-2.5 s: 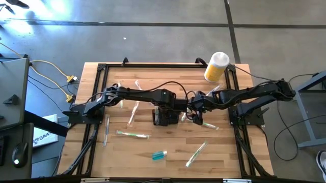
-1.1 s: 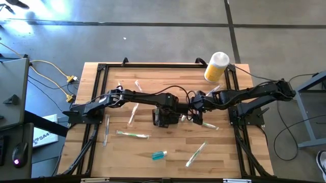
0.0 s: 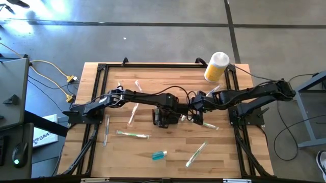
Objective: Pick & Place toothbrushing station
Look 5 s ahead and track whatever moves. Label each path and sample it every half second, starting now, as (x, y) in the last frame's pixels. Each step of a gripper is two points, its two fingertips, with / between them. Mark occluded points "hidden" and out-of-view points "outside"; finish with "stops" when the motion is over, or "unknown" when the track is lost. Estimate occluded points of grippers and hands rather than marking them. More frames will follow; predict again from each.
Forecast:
robot's left gripper: (163, 111)/(163, 117) (164, 110)/(164, 115) (164, 110)/(163, 115) (164, 108)/(164, 114) (164, 105)/(164, 112) (160, 110)/(160, 117) (139, 121)/(139, 128) (133, 125)/(132, 132) (129, 128)/(129, 134) stops
robot's right gripper: (188, 114)/(190, 105) (187, 114)/(189, 104) (187, 114)/(189, 104) (187, 113)/(189, 103) (188, 110)/(190, 101) (188, 113)/(190, 103) (191, 123)/(192, 112) (189, 124)/(190, 113) (187, 123)/(187, 112) (183, 125)/(183, 114) (185, 130)/(183, 119)

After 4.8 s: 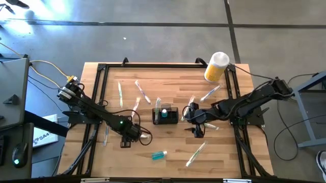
wrapped green toothbrush: (133, 135) (132, 134) (136, 133) (150, 132) (162, 132) (168, 129) (173, 126) (173, 123) (174, 119) (175, 113) (177, 107)
robot's left gripper: (130, 131)/(130, 137) (128, 131)/(128, 132) (129, 125)/(129, 125) (150, 129)/(150, 129) (163, 128)/(163, 128) (170, 127)/(169, 127) (172, 123)/(172, 123) (172, 124)/(172, 124) (173, 127)/(172, 127) (165, 116)/(163, 118) (148, 104)/(148, 109)
robot's right gripper: (184, 129)/(183, 119) (185, 130)/(184, 119) (185, 130)/(184, 119) (175, 128)/(174, 116) (172, 125)/(170, 115) (169, 123)/(168, 113) (170, 125)/(167, 115) (169, 121)/(168, 119) (169, 121)/(169, 121) (175, 118)/(175, 118) (175, 103)/(175, 103)

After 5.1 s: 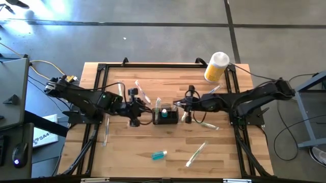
robot's left gripper: (146, 104)/(146, 108) (144, 107)/(145, 111) (145, 109)/(146, 113) (146, 110)/(147, 114) (146, 110)/(147, 114) (146, 110)/(147, 113) (146, 110)/(147, 113) (146, 110)/(147, 113) (146, 111)/(147, 115) (147, 120)/(147, 123) (145, 131)/(145, 135)
robot's right gripper: (173, 103)/(173, 103) (171, 103)/(171, 103) (173, 102)/(173, 102) (172, 103)/(172, 103) (170, 104)/(170, 104) (170, 105)/(171, 104) (170, 107)/(171, 102) (171, 108)/(173, 100) (177, 108)/(179, 99) (186, 134)/(183, 124) (178, 151)/(175, 141)

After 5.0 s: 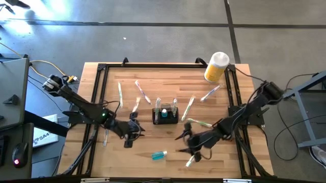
robot's left gripper: (145, 131)/(145, 135) (141, 136)/(141, 140) (143, 145)/(143, 149) stops
robot's right gripper: (178, 151)/(175, 141) (169, 160)/(167, 150) (166, 161)/(164, 152) (165, 158)/(164, 149) (166, 157)/(165, 148) (165, 157)/(164, 148) (165, 157)/(165, 148) (165, 158)/(165, 149) stops

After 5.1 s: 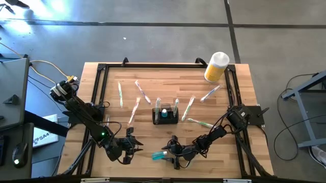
small blue mouthwash bottle: (159, 155) (163, 153) (167, 152) (170, 147) (170, 131) (168, 121) hidden hidden hidden hidden hidden
robot's left gripper: (143, 146)/(143, 150) (143, 146)/(143, 150) (143, 146)/(143, 150) (143, 146)/(143, 150) (143, 147)/(142, 151) (148, 141)/(147, 144) (147, 144)/(145, 148) stops
robot's right gripper: (166, 159)/(165, 151) (166, 157)/(166, 154) (168, 159)/(168, 156) (176, 149)/(176, 146) (176, 132)/(176, 129) (175, 118)/(173, 116) (171, 114)/(169, 113) stops

